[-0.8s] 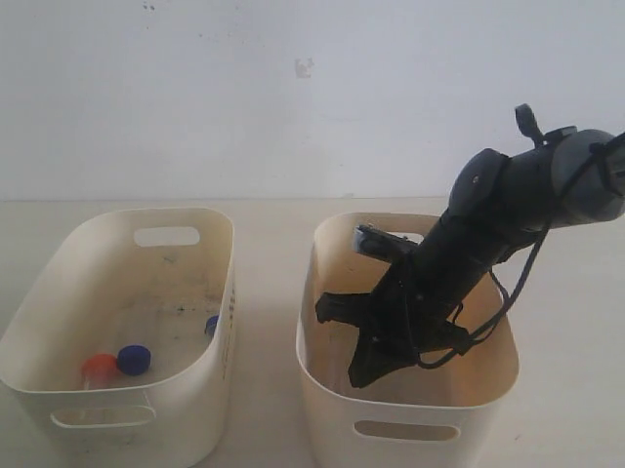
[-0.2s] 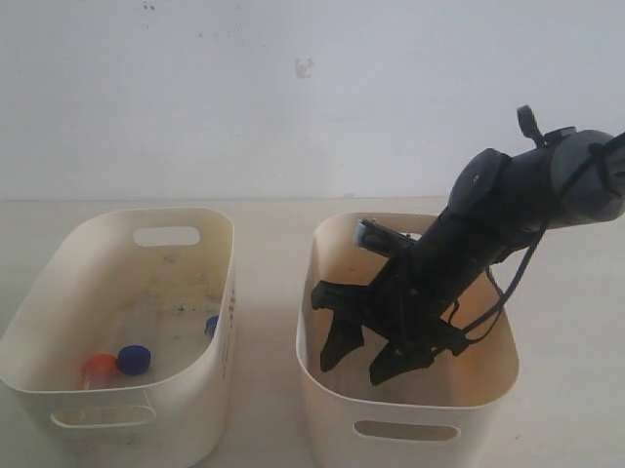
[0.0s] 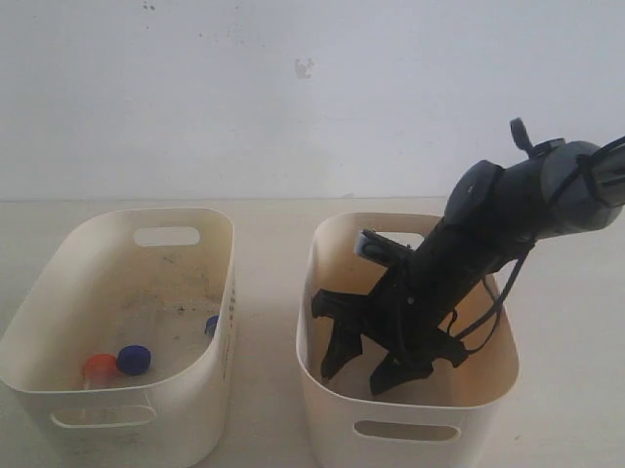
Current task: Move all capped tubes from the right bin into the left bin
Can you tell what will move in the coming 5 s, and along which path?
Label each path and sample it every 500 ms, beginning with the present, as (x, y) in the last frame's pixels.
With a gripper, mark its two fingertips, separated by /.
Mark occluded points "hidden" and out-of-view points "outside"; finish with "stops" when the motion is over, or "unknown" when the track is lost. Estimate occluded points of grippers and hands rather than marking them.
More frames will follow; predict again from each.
clear tube with orange cap: hidden hidden hidden hidden hidden hidden (239, 258) (130, 330) (120, 303) (135, 315) (135, 315)
cream plastic bin: (406, 343) (401, 341) (404, 335) (412, 331) (413, 333) stops
clear tube with blue cap: (138, 336) (138, 336) (138, 336) (138, 336) (138, 336) (138, 336) (139, 338) (146, 342) (185, 351) stops
robot's right gripper: (307, 366)/(355, 379) (307, 378)/(339, 392) (321, 376)/(347, 382) (335, 341)/(361, 343) (325, 312)/(351, 314) (326, 218)/(353, 219) (141, 200)/(174, 196) (70, 210)/(101, 206) (203, 165)/(203, 165) (372, 186)/(372, 186) (405, 210)/(405, 210)

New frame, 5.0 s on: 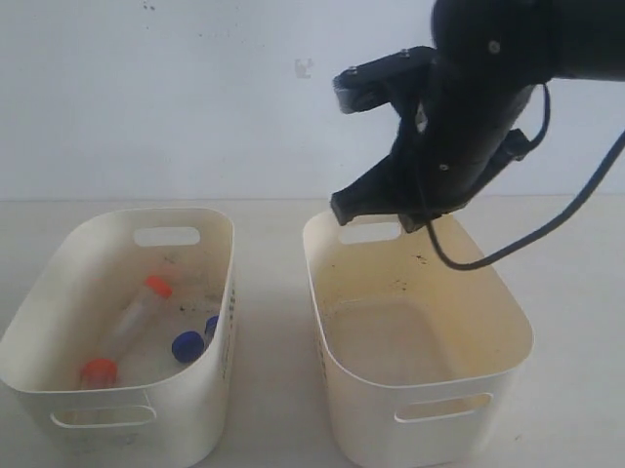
robot's right gripper: (398, 211)/(398, 211) (487, 154)/(487, 154) (534, 125)/(535, 125) (590, 189)/(590, 189) (593, 182)/(593, 182) outside outside outside stops

